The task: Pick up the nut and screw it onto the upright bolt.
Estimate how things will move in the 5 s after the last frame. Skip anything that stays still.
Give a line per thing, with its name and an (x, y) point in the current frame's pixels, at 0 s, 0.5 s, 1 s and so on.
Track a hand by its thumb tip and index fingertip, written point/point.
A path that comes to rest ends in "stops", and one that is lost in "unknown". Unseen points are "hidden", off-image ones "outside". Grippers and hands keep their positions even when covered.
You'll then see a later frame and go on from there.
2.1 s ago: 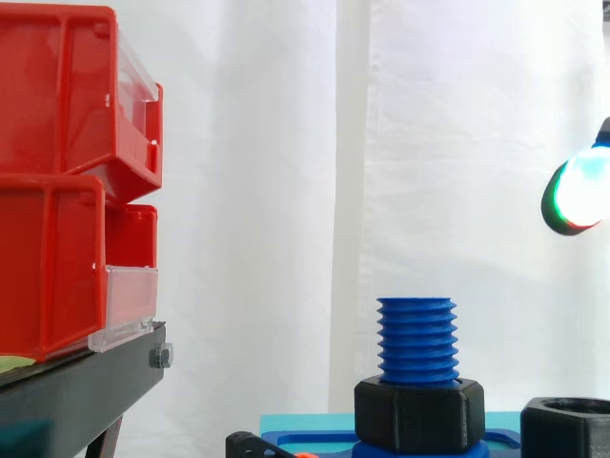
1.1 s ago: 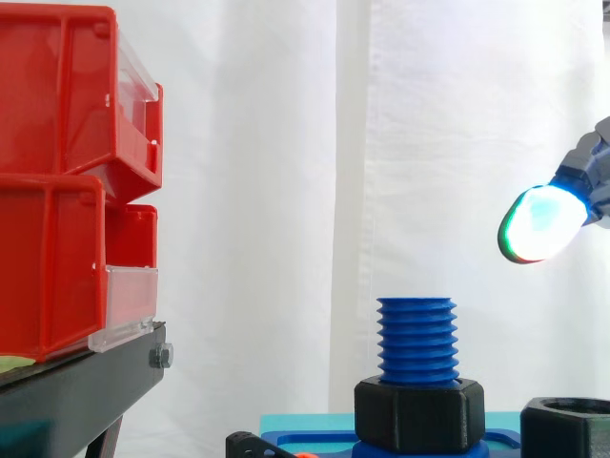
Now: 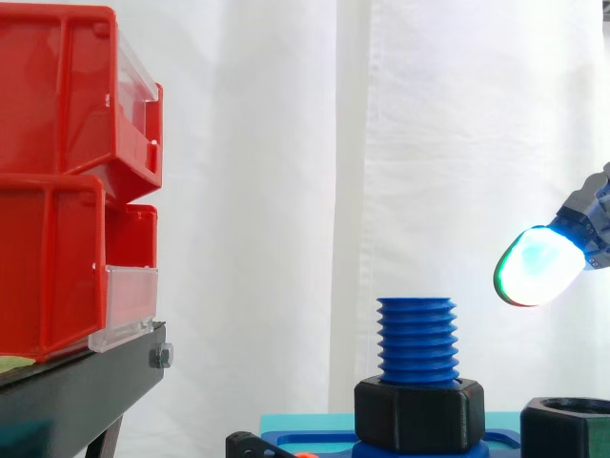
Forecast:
five-fingered robot hand: (608, 239)/(515, 291) (608, 258)/(527, 304) (608, 277)/(522, 320) (608, 329)/(524, 364) (608, 331)/(520, 365) (608, 334)/(516, 366) (608, 354)/(516, 383) (608, 361)/(517, 388) (608, 372)/(524, 399) (608, 369)/(515, 394) (608, 373)/(514, 396)

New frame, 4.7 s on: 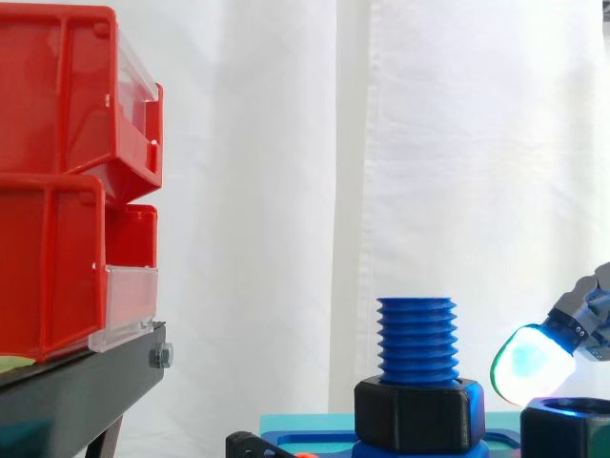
five-fingered robot hand: (608, 367)/(511, 391) (608, 377)/(516, 399) (608, 383)/(516, 401) (608, 396)/(518, 405) (608, 414)/(523, 411) (608, 421)/(528, 414) (608, 423)/(538, 416) (608, 424)/(548, 419) (608, 425)/(556, 421) stops

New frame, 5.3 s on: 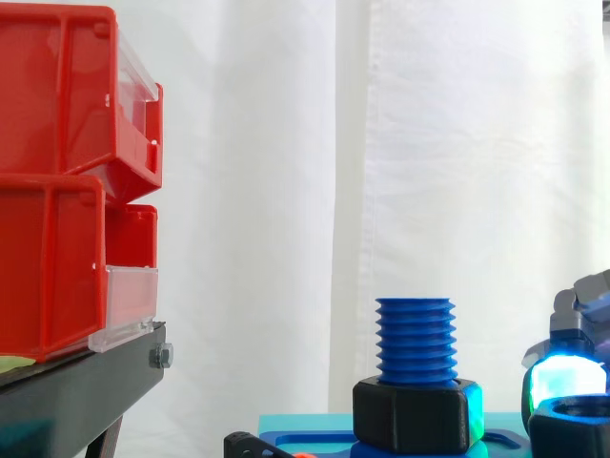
black hex nut: (595, 432) (600, 379) (590, 307) (527, 166) (481, 94) (453, 148) (414, 212) (406, 258) (409, 264) (412, 270) (411, 271)
five-fingered robot hand: (608, 420)/(553, 420) (608, 362)/(552, 375) (605, 282)/(539, 315) (576, 127)/(483, 202) (533, 52)/(436, 141) (507, 112)/(408, 186) (466, 181)/(376, 239) (456, 229)/(369, 277) (458, 233)/(371, 281) (460, 238)/(372, 285) (459, 239)/(373, 288)

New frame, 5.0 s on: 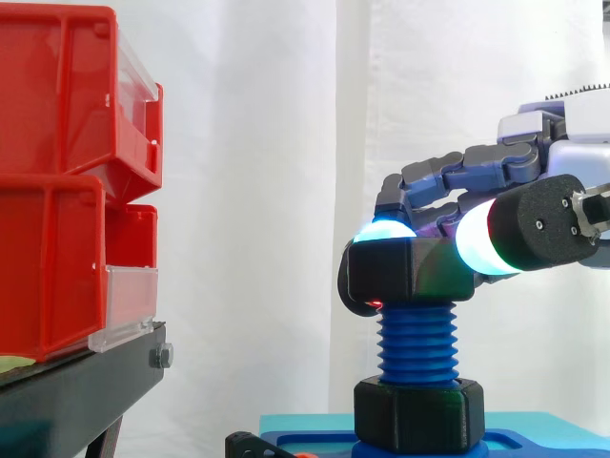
black hex nut: (411, 271) (413, 273) (413, 273) (416, 277) (418, 283) (417, 291) (417, 296) stops
five-fingered robot hand: (459, 239)/(373, 288) (461, 242)/(375, 292) (462, 243)/(375, 293) (467, 249)/(377, 301) (470, 268)/(378, 319) (470, 307)/(378, 350) (471, 319)/(359, 364) (474, 290)/(314, 352) (448, 192)/(301, 335) (436, 135)/(297, 315) (437, 137)/(305, 319)

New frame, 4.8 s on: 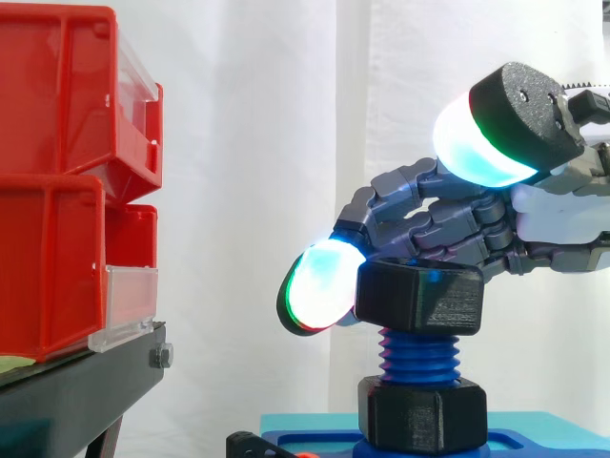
five-fingered robot hand: (438, 133)/(302, 318) (437, 147)/(314, 320) (440, 160)/(328, 322) (444, 155)/(365, 309) (450, 121)/(386, 275) (446, 57)/(345, 226) (452, 20)/(313, 227) (449, 44)/(293, 266) (458, 41)/(293, 271) (485, 36)/(316, 273) (489, 53)/(324, 270)

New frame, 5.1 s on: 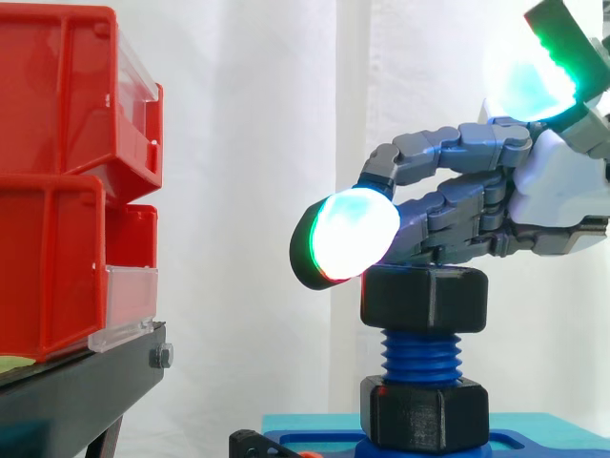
black hex nut: (424, 300) (425, 305) (423, 306) (421, 310) stops
five-fingered robot hand: (489, 56)/(325, 269) (485, 77)/(330, 275) (485, 104)/(343, 284) (493, 139)/(400, 306) (496, 148)/(444, 307) (488, 100)/(425, 260) (476, 50)/(337, 222) (464, 75)/(299, 254) (462, 104)/(292, 287) (473, 134)/(301, 305) (478, 153)/(340, 321)

